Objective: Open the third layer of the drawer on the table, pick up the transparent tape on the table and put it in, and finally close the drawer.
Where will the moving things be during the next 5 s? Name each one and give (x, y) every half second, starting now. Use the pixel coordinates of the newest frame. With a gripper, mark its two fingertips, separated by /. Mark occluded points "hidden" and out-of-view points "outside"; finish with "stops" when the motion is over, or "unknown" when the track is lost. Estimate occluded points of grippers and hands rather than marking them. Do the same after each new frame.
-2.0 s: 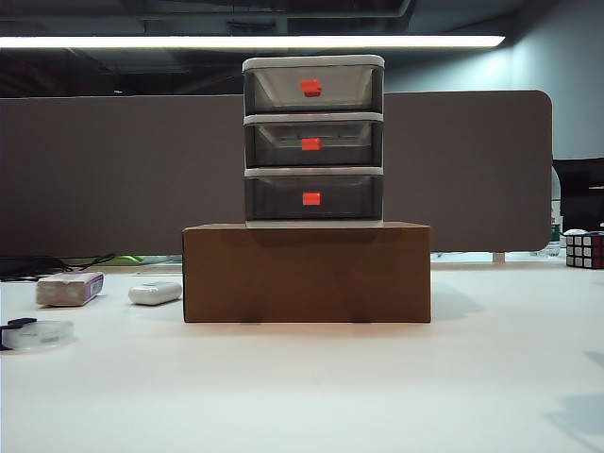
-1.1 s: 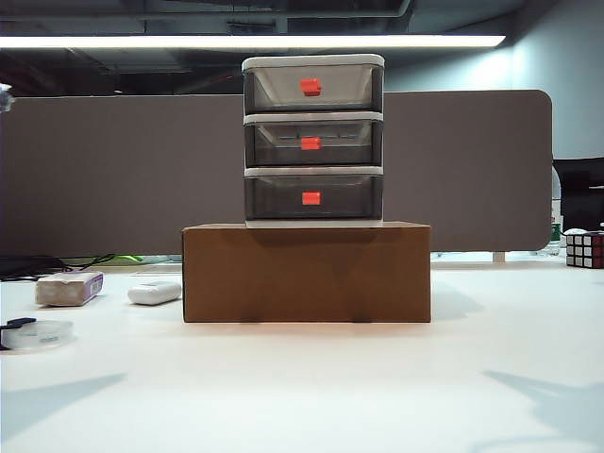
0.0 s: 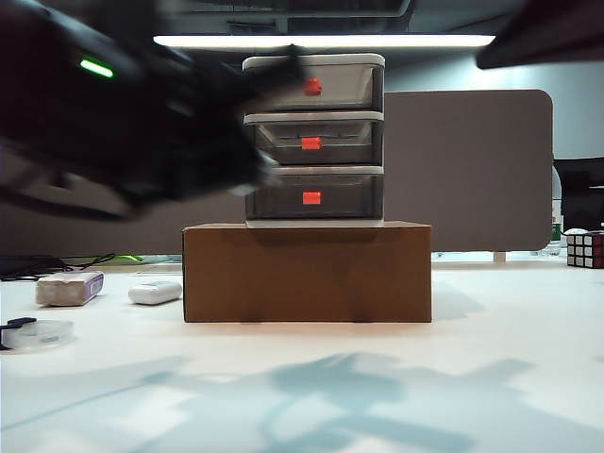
robot's left gripper: (271, 174)/(278, 172) (301, 205)/(316, 202) (297, 219)/(333, 215) (295, 198)/(328, 195) (298, 198)/(331, 196) (304, 197)/(334, 194) (308, 197)/(328, 196) (310, 198)/(326, 197) (315, 200)/(317, 199) (314, 200)/(317, 200) (320, 207)/(323, 207)
robot's right gripper: (472, 53)/(472, 53) outside (391, 26)/(391, 26) outside (358, 23)/(358, 23) (358, 26)/(358, 26) (358, 26)/(358, 26) (354, 54)/(354, 54) (337, 86)/(337, 86) (322, 109)/(322, 109) (320, 107)/(320, 107)

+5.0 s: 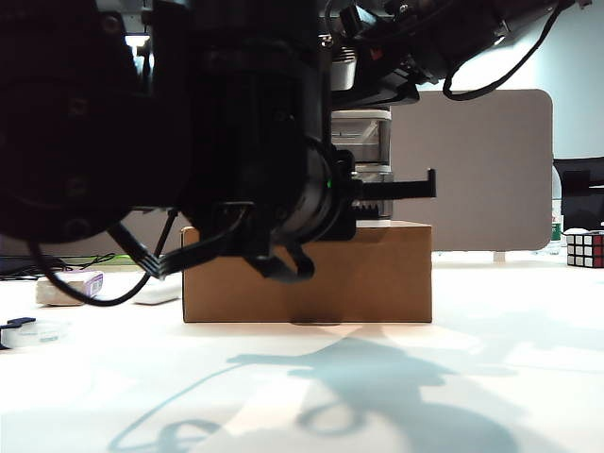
translucent drawer with red handle: (321, 196) (321, 196) (321, 196) (321, 196) (323, 196) (327, 195) (336, 191) (332, 194) stops
robot's left gripper: (320, 206)/(324, 206) (314, 209)/(317, 209) (302, 208)/(334, 206) (302, 198)/(332, 195) (315, 197)/(339, 195) (328, 197)/(331, 197) (347, 194)/(351, 193) (273, 187)/(348, 178) (151, 71)/(196, 64) (130, 190)/(152, 181) (86, 202)/(107, 199)
robot's right gripper: (320, 107)/(320, 107) (322, 107)/(322, 107) (321, 107)/(321, 107) (322, 108)/(322, 108) (323, 108)/(323, 108) (323, 109)/(323, 109) (322, 108)/(322, 108) (322, 109)/(322, 109) (327, 127)/(327, 127) (334, 111)/(334, 111) (339, 116)/(339, 116)

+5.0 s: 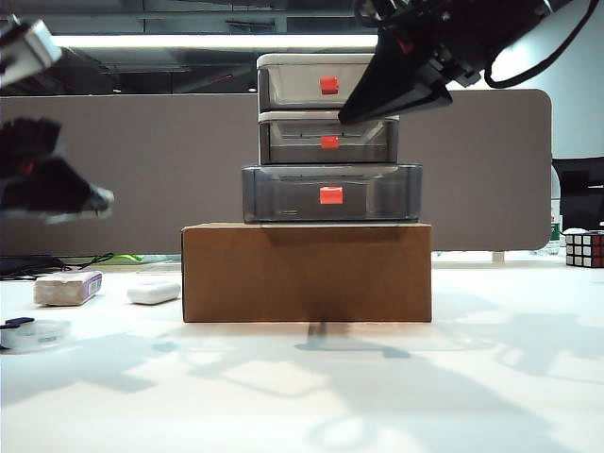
transparent tape roll with dark cutter: (37, 334) (37, 334) (37, 334) (37, 334) hidden (42, 327) (147, 112) (274, 121) (326, 185) (329, 207) (329, 207)
robot's left gripper: (85, 204)/(107, 202) outside/(37, 267) outside/(37, 345) (20, 335)/(62, 346) (30, 335)/(69, 348) (46, 339)/(67, 345) (142, 105)/(161, 103) (327, 130)/(349, 130) (327, 144)/(361, 145) (335, 182)/(337, 181) (307, 174)/(308, 174)
robot's right gripper: (339, 117)/(339, 117) (338, 120)/(338, 120) (340, 127)/(340, 127) (340, 127)/(340, 127) (340, 127)/(340, 127) (341, 127)/(341, 127) (342, 124)/(342, 124) outside outside outside (324, 47)/(324, 47)

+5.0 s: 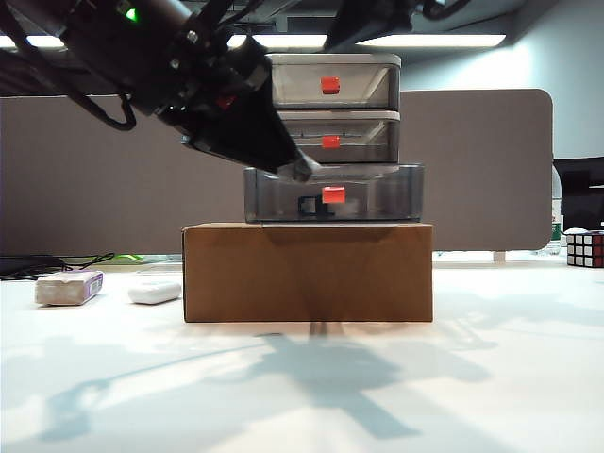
robot's left gripper: (306, 174)/(308, 174) (276, 166)/(277, 166) (291, 186)/(293, 187) (297, 191)/(298, 191) (267, 101)/(268, 101) (83, 65)/(85, 64) (33, 95)/(35, 94) (20, 110)/(22, 109) outside outside outside
robot's right gripper: (324, 48)/(324, 48) (316, 83)/(316, 83) (315, 83)/(315, 83) (316, 84)/(316, 84) (363, 20)/(363, 20) outside (507, 79)/(507, 79) (551, 91)/(551, 91) (599, 127)/(599, 127) outside outside

